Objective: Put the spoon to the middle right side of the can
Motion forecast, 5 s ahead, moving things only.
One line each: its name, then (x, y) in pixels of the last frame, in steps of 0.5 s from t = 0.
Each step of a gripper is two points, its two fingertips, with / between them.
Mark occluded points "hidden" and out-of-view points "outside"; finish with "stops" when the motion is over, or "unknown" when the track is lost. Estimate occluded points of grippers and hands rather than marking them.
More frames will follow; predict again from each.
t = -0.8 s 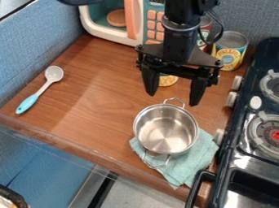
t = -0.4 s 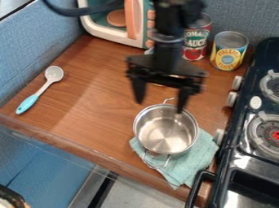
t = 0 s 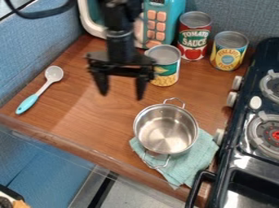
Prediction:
white spoon with blue handle: (41, 89) (41, 89) (41, 89) (41, 89) (41, 89) (45, 89) (56, 74) (104, 51) (180, 48) (193, 60) (164, 65)
green and yellow corn can: (163, 65) (163, 65) (163, 65) (163, 65) (163, 65) (163, 65) (163, 65) (163, 65) (163, 65) (163, 65) (139, 64)
black robot gripper: (104, 95)/(139, 99) (61, 101)/(94, 105) (18, 107)/(49, 111) (3, 108)/(32, 112) (16, 96)/(44, 102) (31, 97)/(45, 101) (45, 81)/(56, 83) (93, 58)/(104, 60) (167, 56)/(178, 58) (181, 68)/(192, 70) (153, 74)/(164, 76)

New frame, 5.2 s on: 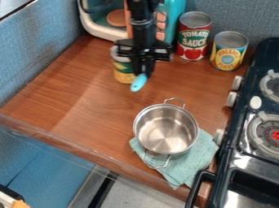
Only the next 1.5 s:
white spoon with blue handle: (149, 67) (114, 66) (112, 69) (123, 72)
green and yellow corn can: (128, 63) (93, 62) (80, 62) (75, 62)
black robot gripper: (138, 76)/(148, 78) (103, 73)/(113, 75) (101, 75)/(111, 78) (111, 79)/(122, 81)

